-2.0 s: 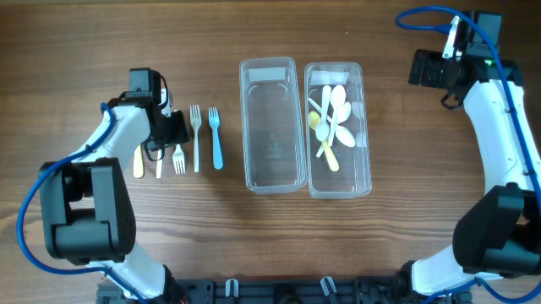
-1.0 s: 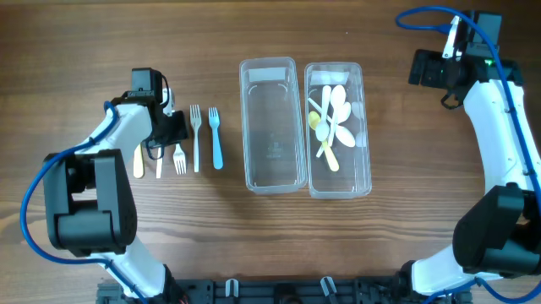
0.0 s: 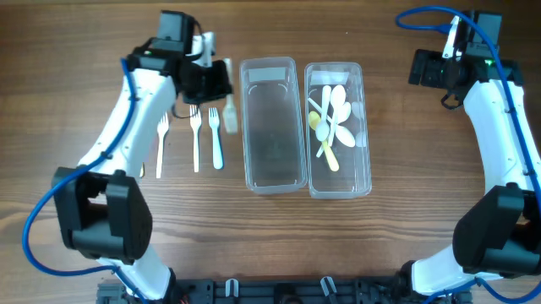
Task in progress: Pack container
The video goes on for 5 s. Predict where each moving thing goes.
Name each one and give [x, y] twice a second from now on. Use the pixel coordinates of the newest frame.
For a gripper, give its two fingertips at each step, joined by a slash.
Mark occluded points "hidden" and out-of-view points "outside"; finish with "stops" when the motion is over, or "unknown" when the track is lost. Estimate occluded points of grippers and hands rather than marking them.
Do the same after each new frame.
white plastic fork: [229, 95] [248, 110] [266, 124] stops
white plastic fork: [196, 138] [196, 138] [196, 138] [196, 138] [196, 138] [196, 138] [196, 138] [196, 138] [196, 138] [194, 120] [198, 103]
robot's left gripper: [231, 89]/[231, 89] [279, 105]/[279, 105] [274, 106]/[280, 105] [255, 100]/[274, 96] [163, 104]/[178, 101] [177, 125]/[189, 124] [187, 128]/[197, 126] [192, 133]/[202, 132] [193, 133]/[201, 132] [197, 132]/[198, 131] [188, 76]/[188, 76]

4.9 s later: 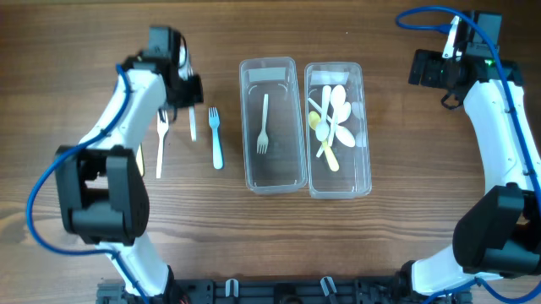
white plastic fork: [191, 103] [225, 103] [259, 104] [280, 109] [282, 122] stops
blue plastic fork: [216, 139] [216, 139] [216, 139] [216, 139] [216, 139] [216, 139] [216, 139] [216, 139] [216, 138] [204, 84] [254, 90]
robot's left gripper: [191, 98]/[191, 98] [231, 49]/[232, 49] [285, 87]/[285, 87] [281, 95]/[282, 95] [263, 89]/[293, 86] [190, 94]/[217, 83] [210, 126]/[231, 122] [209, 134]/[227, 131] [216, 132]/[217, 132] [203, 69]/[204, 69] [256, 82]/[257, 82]

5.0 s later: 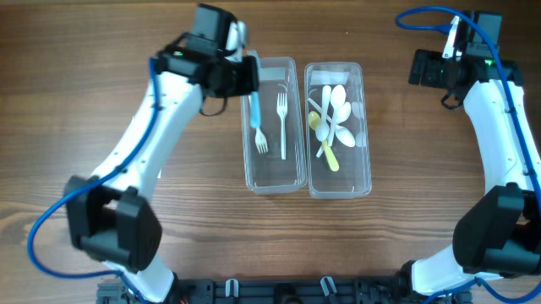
blue plastic fork: [254, 90] [272, 106] [269, 138] stops
white plastic fork: [161, 143] [161, 143] [161, 143] [161, 143] [161, 143] [161, 143] [161, 139] [161, 136] [199, 117] [246, 95] [273, 101]
robot's left gripper: [256, 82]/[257, 82] [270, 97]/[282, 96] [217, 80]/[240, 76] [152, 103]/[171, 97] [157, 132]/[176, 128] [154, 137]/[172, 134] [155, 141]/[171, 138] [163, 137]/[163, 137] [158, 49]/[158, 49] [240, 67]/[240, 67] [277, 98]/[277, 98]

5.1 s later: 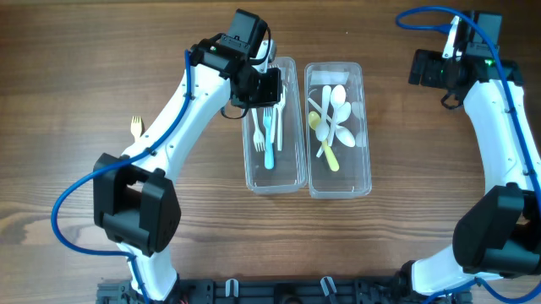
white plastic fork: [276, 106] [261, 138] stops
yellow plastic fork: [138, 147] [138, 147] [138, 147] [138, 147] [138, 147] [138, 147] [138, 147] [140, 146] [155, 145] [171, 145] [171, 145]
robot's left gripper: [274, 99]/[279, 99] [256, 96]/[275, 94] [118, 104]/[145, 94] [114, 113]/[137, 108] [132, 141]/[152, 137] [117, 145]/[138, 139] [128, 142]/[146, 137] [134, 143]/[145, 141] [139, 140]/[139, 140] [127, 130]/[138, 127] [176, 107]/[187, 110]

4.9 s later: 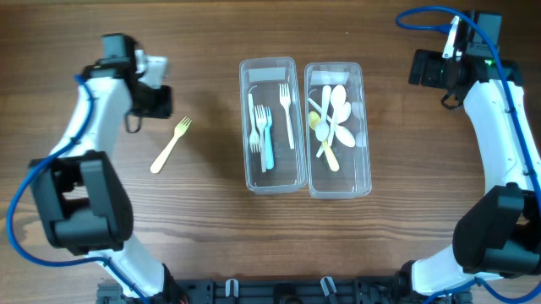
robot's left gripper: [163, 108]/[174, 109] [181, 117]/[191, 121] [167, 125]/[180, 130] [171, 133]/[184, 137] [178, 140]/[180, 141] [177, 133]/[177, 133] [167, 126]/[179, 129] [173, 142]/[186, 146] [178, 141]/[182, 142] [178, 144]/[181, 145] [179, 146]/[189, 148]

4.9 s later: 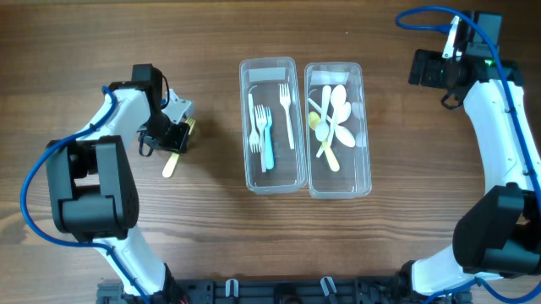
yellow plastic fork: [178, 149] [182, 148] [183, 148] [180, 126] [205, 104] [246, 97] [271, 115] [268, 134] stops
robot's left gripper: [178, 148]/[186, 150] [191, 130]/[207, 136] [190, 131]/[199, 135] [183, 105]/[191, 108] [199, 77]/[205, 79] [240, 75]/[246, 74] [269, 93]/[275, 92] [255, 91]/[275, 89] [154, 73]/[191, 60] [116, 80]/[154, 62] [116, 80]/[154, 62]

